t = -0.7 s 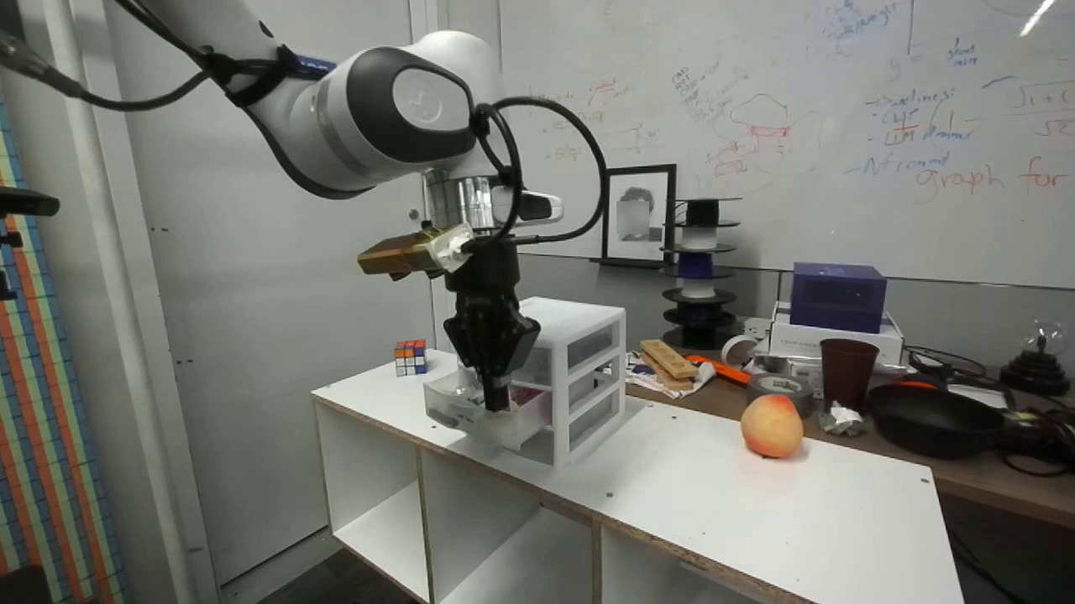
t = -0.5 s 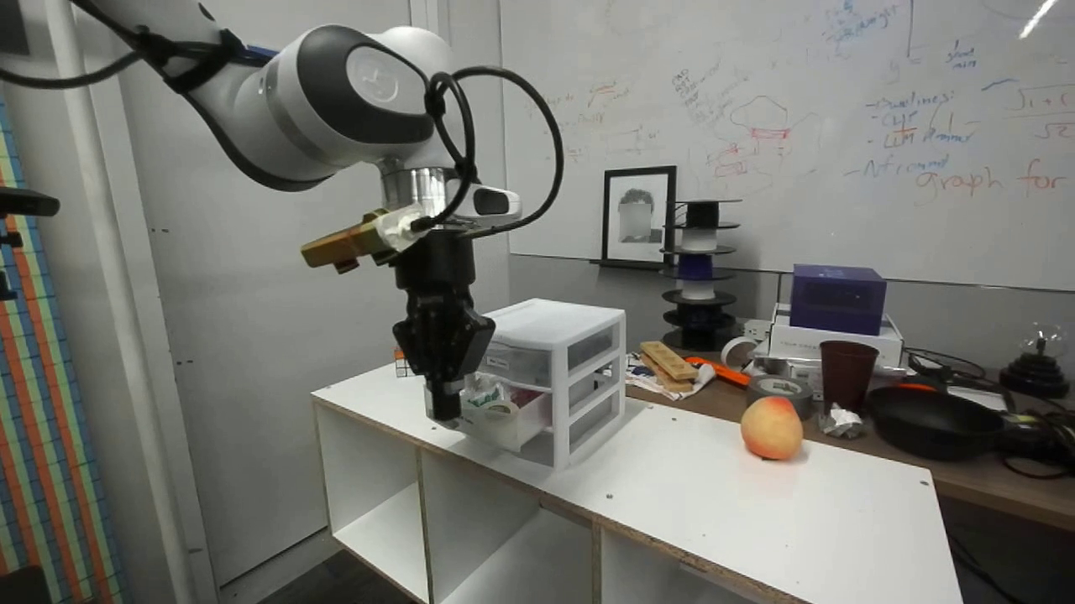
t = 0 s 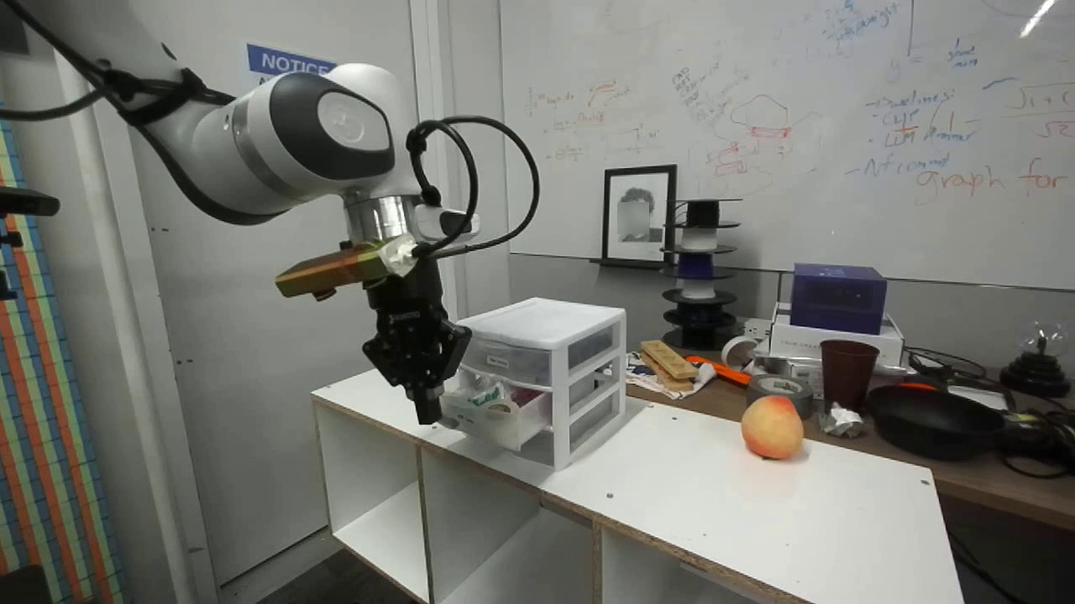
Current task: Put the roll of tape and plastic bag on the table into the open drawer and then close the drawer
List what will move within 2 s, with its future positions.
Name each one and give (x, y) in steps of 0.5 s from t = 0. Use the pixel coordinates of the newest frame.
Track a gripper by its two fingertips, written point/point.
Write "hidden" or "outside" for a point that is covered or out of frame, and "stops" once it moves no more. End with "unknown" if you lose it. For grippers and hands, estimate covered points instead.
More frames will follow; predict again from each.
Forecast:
clear plastic drawer: (499, 401) (499, 401) (517, 393) (536, 386) (541, 384)
gripper: (434, 421)/(429, 422) (460, 426)/(455, 427) (483, 417)/(480, 417) (514, 396)/(510, 397) (520, 393)/(517, 394)

